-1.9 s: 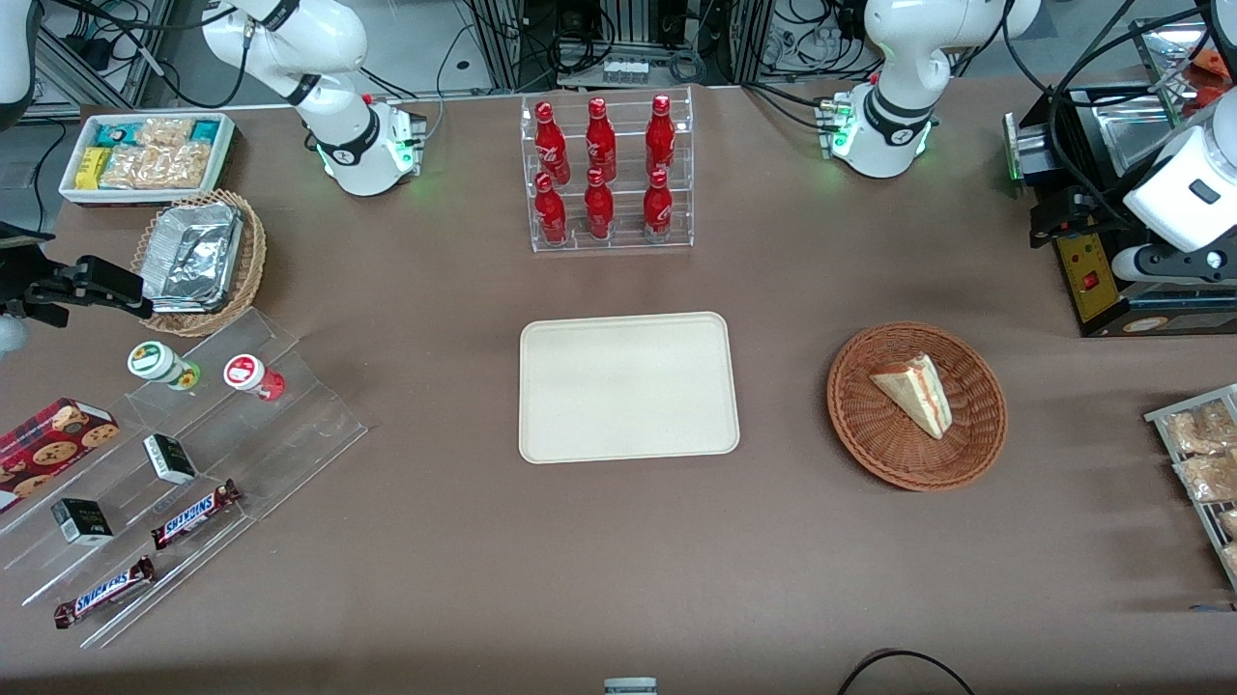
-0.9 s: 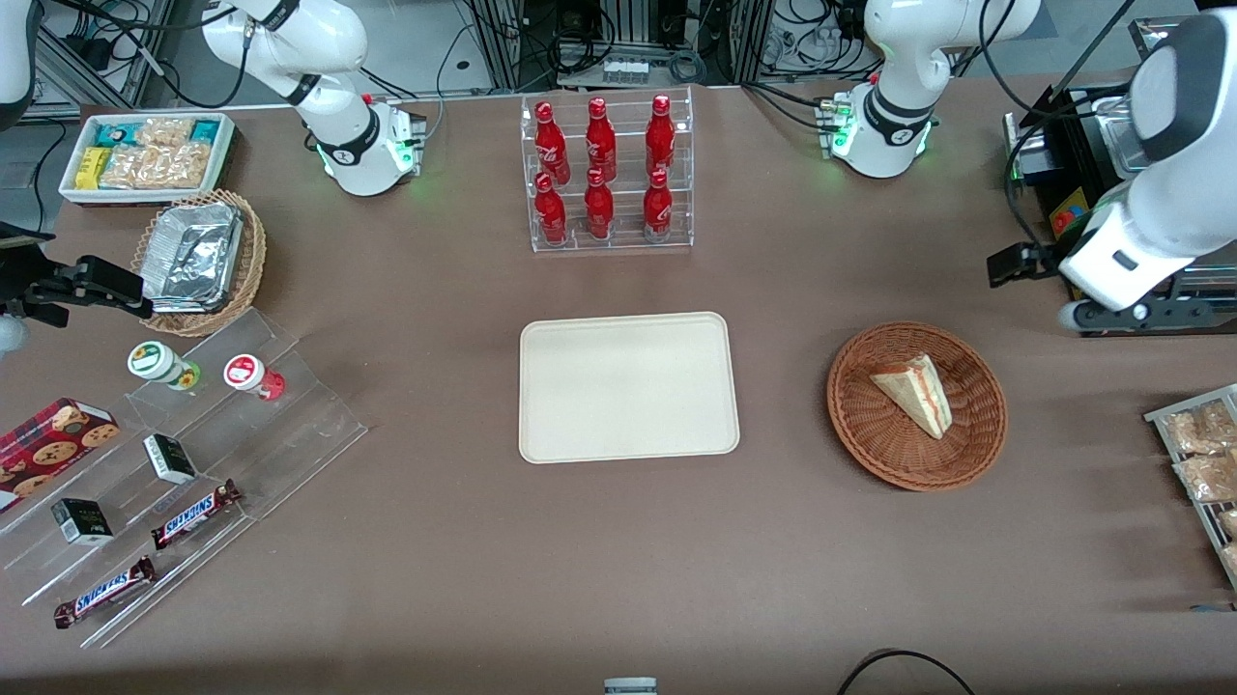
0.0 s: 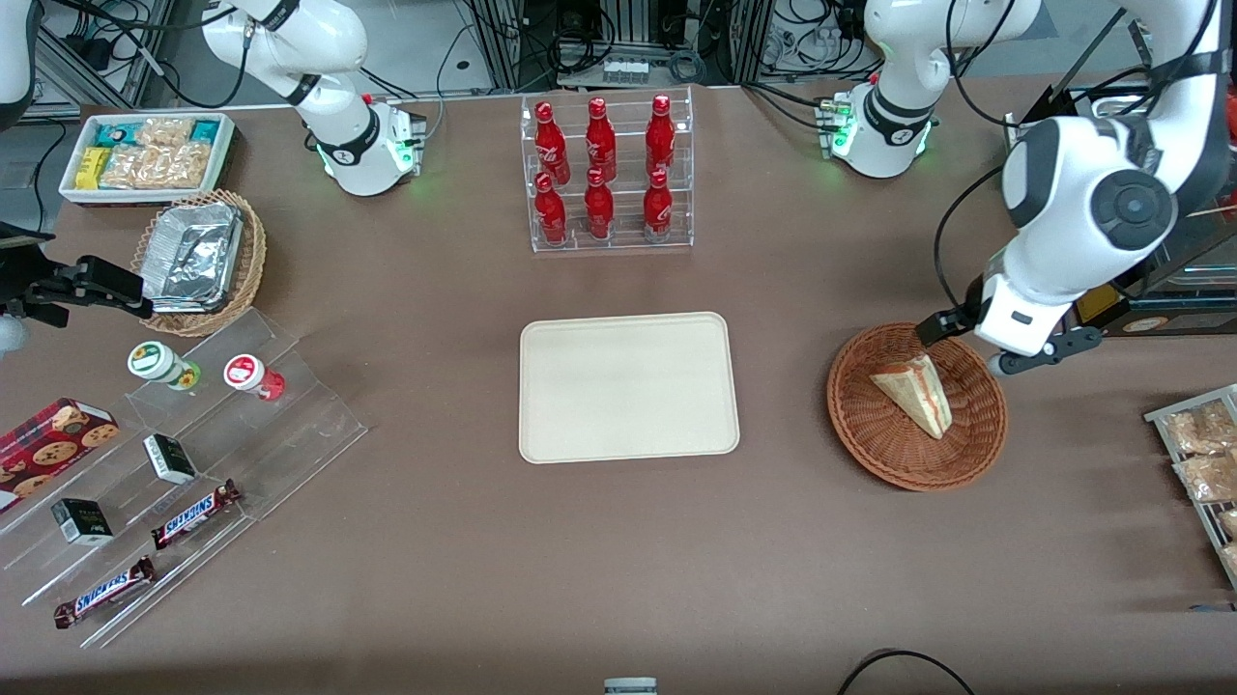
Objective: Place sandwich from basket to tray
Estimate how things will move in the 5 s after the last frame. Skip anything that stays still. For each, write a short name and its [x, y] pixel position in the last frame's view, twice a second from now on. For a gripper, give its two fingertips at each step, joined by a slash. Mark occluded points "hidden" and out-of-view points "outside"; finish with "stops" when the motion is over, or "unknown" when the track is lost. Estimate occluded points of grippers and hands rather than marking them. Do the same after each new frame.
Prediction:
wrapped triangular sandwich: [916, 394] [916, 394] [916, 394] [916, 394] [916, 394] [916, 394] [916, 397] [918, 393] [887, 395] [816, 396] [740, 394]
gripper: [927, 341]/[983, 322] [915, 369]/[960, 339] [909, 384]/[950, 352] [900, 393]/[940, 361] [897, 396]/[936, 366] [892, 396]/[930, 366] [901, 387]/[918, 374] [911, 378]/[920, 372] [887, 377]/[895, 373] [810, 364]/[819, 361] [733, 364]/[742, 363]

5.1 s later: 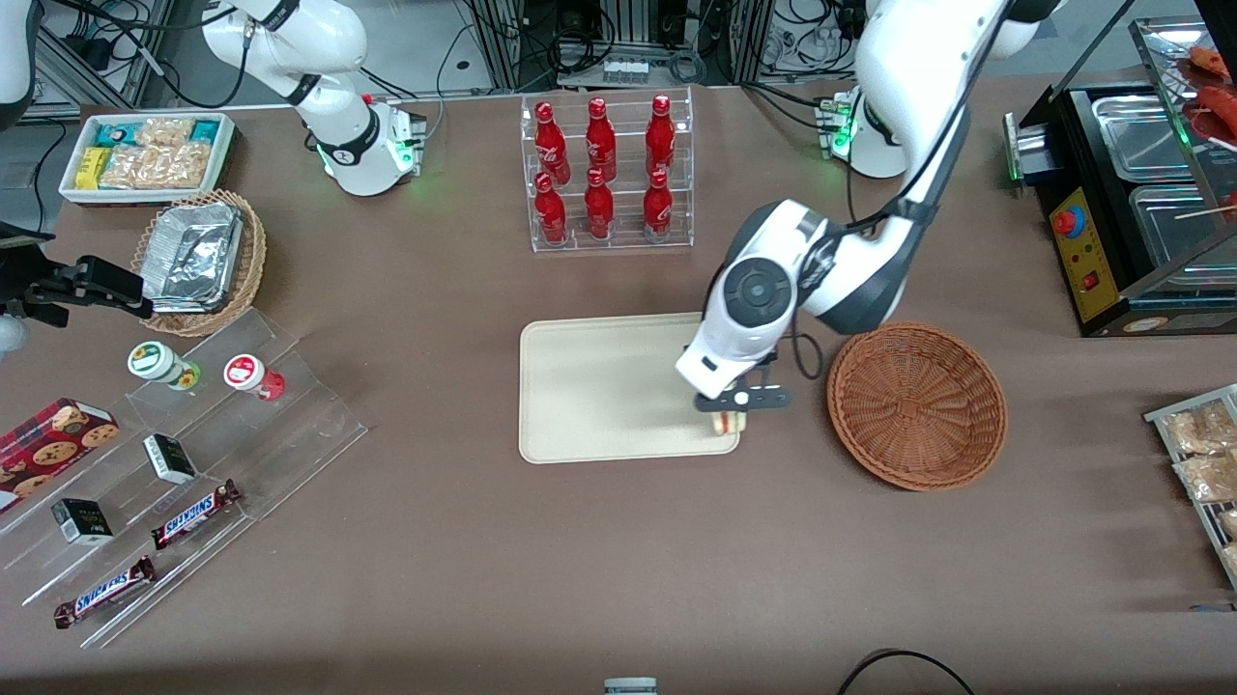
wrapped triangular sandwich: [723, 394] [663, 391] [644, 388] [635, 386] stops
gripper: [721, 366]/[730, 366] [663, 367]/[671, 367] [634, 370]/[643, 370] [622, 361]/[630, 361] [623, 362]/[631, 362] [608, 363]/[644, 363] [599, 361]/[652, 361] [660, 359]/[720, 366] [798, 360]/[864, 374] [882, 356]/[950, 370] [934, 312]/[1005, 326]

